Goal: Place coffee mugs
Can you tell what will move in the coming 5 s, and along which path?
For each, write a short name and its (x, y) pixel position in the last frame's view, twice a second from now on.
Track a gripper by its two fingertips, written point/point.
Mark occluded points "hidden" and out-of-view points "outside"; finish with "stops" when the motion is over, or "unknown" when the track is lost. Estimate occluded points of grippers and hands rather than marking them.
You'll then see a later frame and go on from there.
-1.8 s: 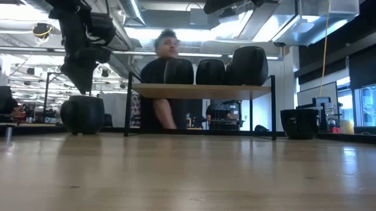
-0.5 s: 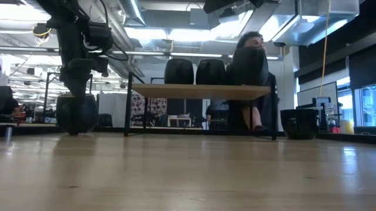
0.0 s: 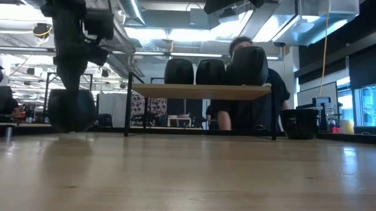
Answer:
matte black mug: (72, 111) (75, 98) (92, 100) (103, 110) (107, 111) (111, 111) (114, 112) stops
robot's left gripper: (76, 96)/(76, 95) (78, 82)/(78, 81) (95, 82)/(95, 82) (107, 91)/(107, 90) (112, 90)/(111, 89) (113, 90)/(113, 89) (114, 90)/(113, 86) (105, 44)/(101, 37) (74, 13)/(66, 5) (58, 2)/outside (58, 2)/outside
robot's right gripper: (206, 12)/(206, 12) (207, 11)/(207, 11) (209, 15)/(217, 25) (213, 18)/(221, 29) (216, 20)/(224, 31) (215, 21)/(224, 31) (214, 21)/(224, 32) (195, 0)/(210, 21) outside/(151, 20) (48, 26)/(89, 63) (58, 89)/(96, 104)

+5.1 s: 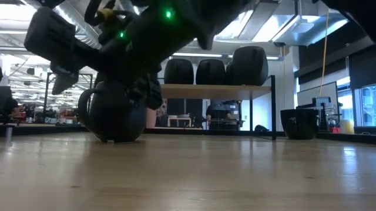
matte black mug: (114, 112) (114, 112) (110, 110) (107, 109) (77, 104) (79, 107) (87, 109) (103, 111) stops
robot's right gripper: (58, 92)/(94, 106) (64, 89)/(95, 102) (83, 97)/(85, 98) (70, 99)/(72, 100) (34, 75)/(36, 76) (33, 76)/(42, 82) (44, 90)/(66, 101) (111, 93)/(128, 95) (72, 44)/(95, 56) (81, 75)/(102, 84) (90, 94)/(110, 99)

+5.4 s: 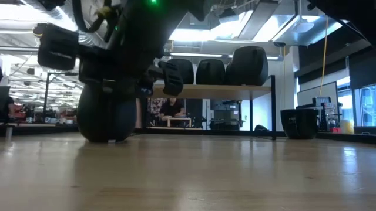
matte black mug: (107, 111) (104, 111) (106, 107) (129, 88) (160, 65) (187, 46) (206, 41) (210, 56) (212, 63) stops
robot's left gripper: (62, 4)/outside (62, 4)/outside (62, 4)/outside (61, 4)/outside (61, 3)/outside (59, 3)/outside (62, 2)/outside (66, 1)/outside outside stops
robot's right gripper: (97, 96)/(116, 100) (101, 110)/(107, 111) (98, 105)/(104, 106) (131, 84)/(137, 85) (147, 60)/(153, 62) (182, 32)/(187, 34) (199, 31)/(204, 32) (203, 48)/(206, 49) (205, 58)/(209, 59) (205, 61)/(209, 61) (204, 62)/(212, 62)

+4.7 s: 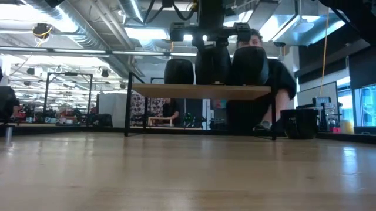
robot's left gripper: outside outside outside outside outside (76, 4)/outside (81, 7)/outside stops
robot's right gripper: (205, 62)/(210, 62) (202, 62)/(215, 62) (201, 44)/(218, 46) (207, 5)/(224, 11) (245, 8)/(264, 16) (295, 39)/(312, 45) (307, 67)/(324, 73) (305, 89)/(321, 95) (311, 107)/(328, 112) (306, 121)/(322, 124) (316, 122)/(319, 122)

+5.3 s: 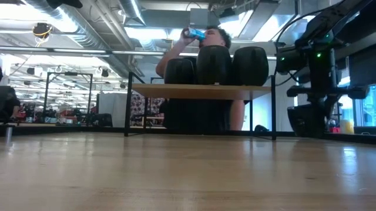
glossy black mug: (307, 121) (309, 111) (303, 100) (282, 95) (260, 104) (237, 114) (239, 117) stops
robot's left gripper: (82, 7)/outside (82, 7)/outside (82, 6)/outside (82, 7)/outside (82, 6)/outside (87, 0)/outside (100, 0)/outside (145, 12)/(148, 7) (181, 33)/(184, 28) (183, 53)/(186, 53) (185, 56)/(187, 56)
robot's right gripper: (324, 119)/(325, 119) (329, 106)/(329, 106) (316, 103)/(317, 103) (291, 93)/(291, 93) (258, 105)/(258, 105) (252, 118)/(253, 118) (249, 107)/(263, 111) (251, 51)/(263, 64) (272, 58)/(284, 65) stops

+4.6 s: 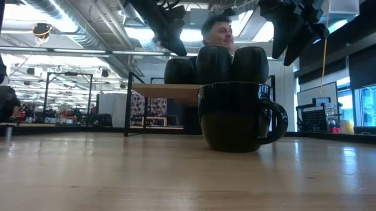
robot's left gripper: (182, 54)/(185, 53) (185, 60)/(187, 60) (179, 65)/(181, 67) (174, 64)/(176, 66) (155, 45)/(159, 45) (159, 65)/(162, 65) (163, 64)/(166, 63) (156, 65)/(159, 64) (171, 53)/(173, 50) (168, 55)/(174, 52) (171, 62)/(178, 59)
robot's right gripper: (274, 60)/(285, 66) (273, 60)/(284, 66) (273, 60)/(284, 65) (271, 60)/(282, 65) (271, 60)/(281, 65) (270, 60)/(281, 65) (270, 60)/(281, 65) (269, 59)/(280, 64) stops

